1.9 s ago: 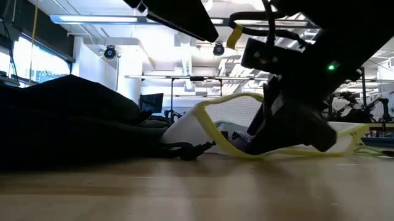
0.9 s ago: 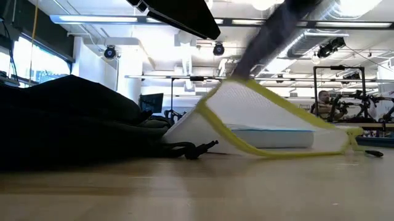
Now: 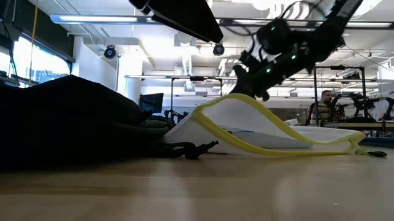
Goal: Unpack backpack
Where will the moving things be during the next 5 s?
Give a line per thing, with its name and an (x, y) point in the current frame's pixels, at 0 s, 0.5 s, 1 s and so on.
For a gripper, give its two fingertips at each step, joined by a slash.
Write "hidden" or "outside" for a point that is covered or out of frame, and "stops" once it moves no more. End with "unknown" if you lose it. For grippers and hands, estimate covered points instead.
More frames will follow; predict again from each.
small black box: (224, 140) (224, 140) (224, 140) hidden hidden hidden hidden hidden (254, 142) (288, 91) hidden
left gripper: (219, 43)/(222, 37) (220, 41)/(224, 35) (215, 42)/(219, 36) (209, 66)/(213, 61) (203, 91)/(207, 87) (196, 115)/(201, 112) (196, 115)/(200, 112) (196, 115)/(200, 112) (196, 115)/(200, 112) (197, 114)/(202, 111) (201, 112)/(206, 109)
right gripper: (232, 104)/(227, 98) (231, 119)/(217, 114) (244, 85)/(240, 81) (238, 101)/(235, 96) (232, 117)/(229, 111) (227, 133)/(224, 126) (236, 139)/(235, 129) (245, 144)/(245, 133) (255, 150)/(256, 136) (287, 99)/(280, 91) (243, 115)/(235, 110)

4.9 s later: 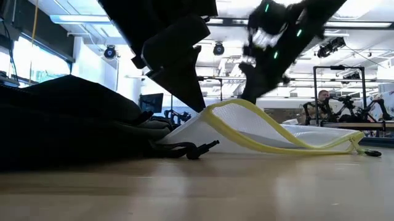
white mesh pouch with yellow zipper: (255, 133) (255, 133) (255, 133) (255, 133) (255, 134) (261, 134) (268, 131) (263, 129) (264, 132) (273, 135) (281, 139)
box of playing cards: (268, 139) (268, 139) (268, 139) (268, 139) (268, 139) (273, 139) hidden hidden hidden hidden (302, 145)
left gripper: (201, 113)/(205, 109) (204, 110)/(209, 107) (205, 110)/(209, 106) (204, 109)/(208, 106) (190, 114)/(195, 111) (190, 133)/(196, 130) (201, 147)/(206, 144) (208, 147)/(213, 144) (203, 148)/(209, 145) (186, 154)/(194, 150) (168, 160)/(179, 155)
right gripper: (242, 112)/(236, 107) (246, 128)/(231, 123) (241, 101)/(233, 97) (259, 78)/(255, 73) (243, 122)/(240, 117) (250, 139)/(246, 130) (272, 144)/(263, 134) (250, 143)/(240, 133) (243, 139)/(233, 130) (242, 118)/(235, 110) (242, 97)/(236, 91)

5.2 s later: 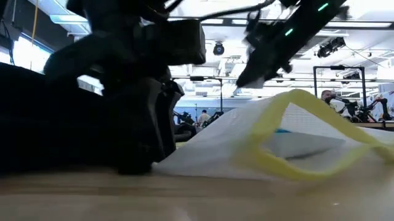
white mesh pouch with yellow zipper: (284, 140) (286, 140) (286, 140) (279, 142) (272, 144) (270, 142) (268, 141) stops
left gripper: (161, 163)/(173, 157) (164, 163)/(176, 156) (168, 162)/(181, 155) (177, 160)/(187, 155) (187, 158)/(194, 155) (192, 159)/(199, 155) (192, 158)/(198, 154) (189, 158)/(196, 154) stops
right gripper: (241, 88)/(236, 83) (235, 109)/(227, 104) (235, 127)/(224, 121) (261, 133)/(250, 126) (286, 140)/(275, 132) (294, 139)/(283, 131) (297, 138)/(289, 130) (301, 133)/(291, 125) (310, 137)/(299, 129) (311, 144)/(300, 133) (303, 144)/(293, 129)

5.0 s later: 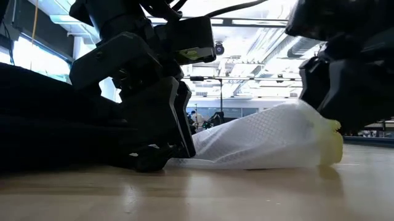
white mesh pouch with yellow zipper: (266, 139) (266, 138) (267, 140) (270, 143) (268, 147) (269, 147) (269, 145) (268, 145) (278, 146) (287, 145) (293, 142)
box of playing cards: hidden hidden hidden (345, 157) (345, 157) (345, 157) (344, 157) (344, 157) (367, 157) (363, 104) (345, 34)
right gripper: (303, 144)/(293, 129) (301, 136)/(295, 123) (325, 132)/(314, 121) (340, 129)/(320, 114) (362, 141)/(319, 126) (388, 142)/(334, 132) (366, 146)/(326, 135) (320, 158)/(302, 142) (344, 158)/(319, 142) (358, 106)/(334, 91) (349, 46)/(330, 36)

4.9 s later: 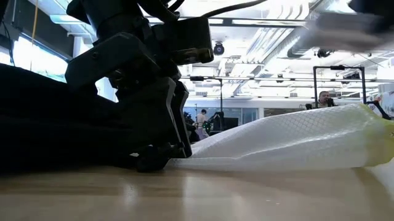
white mesh pouch with yellow zipper: (293, 142) (294, 142) (294, 142) (294, 142) (291, 141) (285, 138) (275, 128) (239, 137) (238, 135) (239, 135) (244, 138)
left gripper: (185, 158)/(191, 155) (186, 158)/(192, 155) (188, 158)/(194, 155) (188, 158)/(194, 155) (182, 158)/(190, 155) (175, 157)/(184, 155) (172, 157)/(180, 154) (134, 161)/(142, 157) (174, 134)/(181, 130) (190, 137)/(197, 133) (192, 146)/(200, 143)
right gripper: (363, 36)/(345, 22) (290, 90)/(273, 93) (272, 115)/(251, 117) (273, 108)/(260, 104) (317, 115)/(304, 107) (363, 127)/(343, 116) (320, 90)/(296, 78) (314, 146)/(306, 130) (317, 146)/(295, 130) (318, 147)/(291, 129) (301, 134)/(284, 119)

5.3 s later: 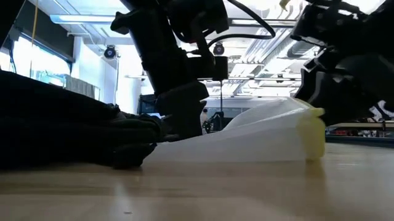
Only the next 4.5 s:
white mesh pouch with yellow zipper: (247, 136) (251, 136) (254, 137) (253, 139) (251, 140) (251, 140) (252, 141) (252, 142) (256, 144) (256, 144)
soft white packet: hidden hidden hidden (378, 158) (377, 158) (363, 153) (321, 132) (279, 111) (241, 102) (227, 129)
left gripper: (194, 145)/(202, 142) (194, 146)/(202, 143) (195, 148)/(203, 145) (194, 149)/(202, 146) (193, 150)/(202, 147) (194, 150)/(202, 147) (195, 151)/(203, 148) (196, 152)/(204, 150) (201, 155)/(209, 152) (201, 155)/(209, 152)
right gripper: (294, 131)/(283, 119) (307, 135)/(298, 124) (345, 118)/(334, 109) (377, 75)/(368, 71) (393, 124)/(384, 117) (384, 151)/(354, 147) (334, 130)/(314, 126) (284, 109)/(273, 106) (238, 102)/(235, 98) (231, 96)/(222, 93)

